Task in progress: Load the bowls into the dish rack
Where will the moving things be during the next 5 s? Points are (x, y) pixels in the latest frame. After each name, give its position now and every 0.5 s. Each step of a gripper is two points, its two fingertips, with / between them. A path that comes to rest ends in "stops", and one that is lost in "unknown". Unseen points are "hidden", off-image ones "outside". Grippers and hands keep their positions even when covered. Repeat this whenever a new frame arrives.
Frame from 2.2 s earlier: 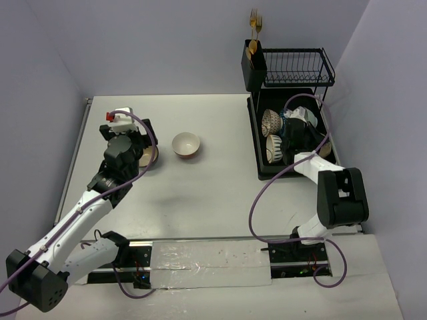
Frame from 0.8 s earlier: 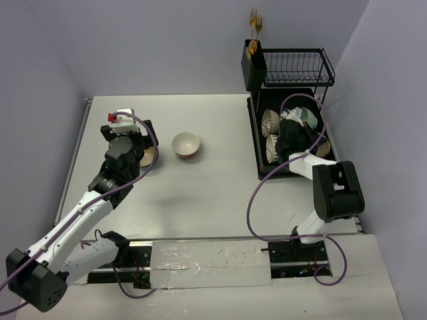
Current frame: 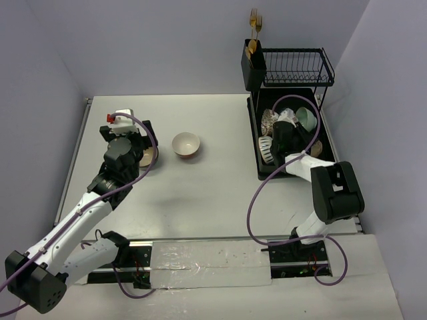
dark blue floral bowl with tan interior: (145, 154) (145, 154) (145, 154) (145, 154) (145, 154) (145, 154) (143, 154) (146, 145) (158, 136) (183, 138) (193, 134)
robot's left gripper: (123, 128)/(149, 124) (123, 128)/(149, 124) (125, 129)/(151, 126) (135, 131)/(160, 128) (132, 137)/(154, 128) (117, 163)/(134, 149) (127, 169)/(134, 162) (129, 165)/(130, 165) (144, 138)/(144, 137) (166, 133)/(167, 133) (176, 127)/(176, 127)
robot's right gripper: (312, 141)/(316, 139) (305, 140)/(319, 136) (287, 122)/(305, 121) (264, 128)/(285, 129) (264, 129)/(285, 130) (255, 136)/(274, 135) (254, 138)/(272, 136) (251, 140)/(269, 138) (236, 143)/(254, 138) (215, 135)/(233, 128) (215, 125)/(230, 128)

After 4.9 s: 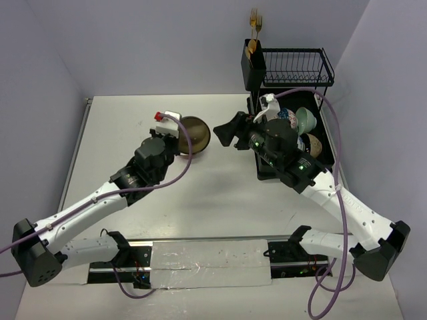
dark blue floral bowl with tan interior: (192, 135) (197, 128) (197, 125) (195, 126) (197, 129) (207, 148) (216, 178) (220, 175) stops
robot's left gripper: (174, 128)/(174, 128) (181, 123)/(181, 123) (179, 121)/(180, 121) (178, 121)/(178, 121) (180, 125)/(180, 125) (188, 141)/(189, 141) (202, 177)/(203, 177) (205, 173)/(208, 174) (196, 166)/(211, 166) (139, 138)/(158, 131) (125, 148)/(144, 140)
robot's right gripper: (215, 128)/(232, 129) (208, 116)/(217, 123) (199, 113)/(206, 123) (195, 109)/(200, 120) (190, 111)/(196, 121) (219, 118)/(231, 127) (234, 143)/(250, 148) (230, 152)/(247, 152) (221, 164)/(238, 159) (201, 186)/(212, 178) (199, 187)/(209, 180)

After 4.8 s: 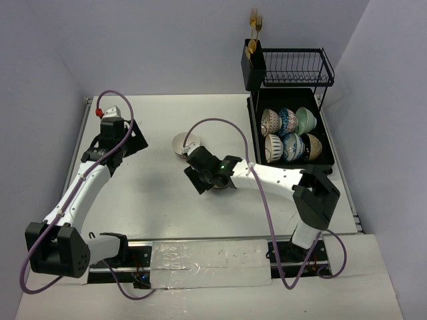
dark blue floral bowl with tan interior: (218, 175) (218, 175) (218, 174) (223, 148) (274, 87) (290, 49) (284, 47) (280, 56) (281, 67) (283, 73) (283, 74)
robot's right gripper: (198, 188)/(207, 180) (203, 186)/(208, 182) (204, 183)/(205, 183) (204, 154)/(204, 154) (264, 82)/(264, 82) (286, 40)/(286, 40) (281, 36)/(281, 36) (278, 50)/(278, 50) (278, 65)/(278, 65) (275, 77)/(276, 81) (270, 95)/(275, 101)

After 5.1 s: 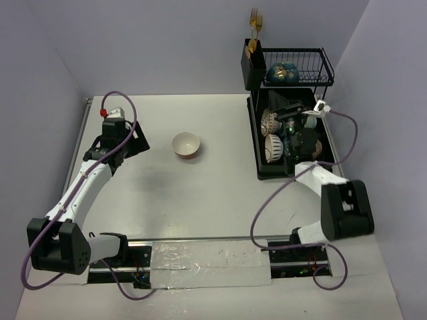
red bowl with white interior: (186, 145) (186, 145) (186, 145) hidden hidden (203, 97) (249, 66) (308, 43) (313, 50) (316, 56) (314, 64)
robot's right gripper: (271, 91)/(279, 96) (210, 120)/(227, 112) (180, 165)/(188, 149) (177, 163)/(183, 149) (182, 160)/(183, 156) (182, 156)/(183, 154) (243, 64)/(245, 63) (303, 39)/(304, 39) (314, 42)/(314, 42) (313, 49)/(314, 50) (311, 61)/(312, 62)

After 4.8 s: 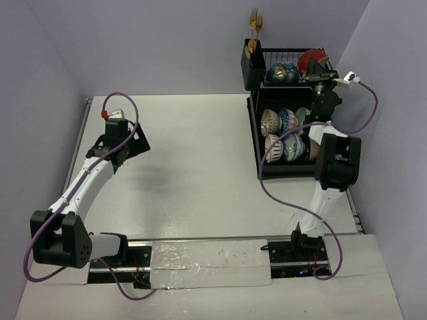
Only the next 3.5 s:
robot's left gripper: (126, 153)/(147, 145) (126, 153)/(147, 145) (127, 152)/(147, 144) (125, 150)/(146, 142) (120, 140)/(142, 131) (79, 123)/(106, 112) (69, 133)/(98, 122) (73, 134)/(101, 123)
robot's right gripper: (311, 57)/(311, 58) (310, 74)/(311, 76) (301, 89)/(303, 95) (310, 88)/(319, 94) (329, 90)/(353, 101) (347, 129)/(378, 135) (343, 141)/(374, 146) (335, 137)/(365, 141)

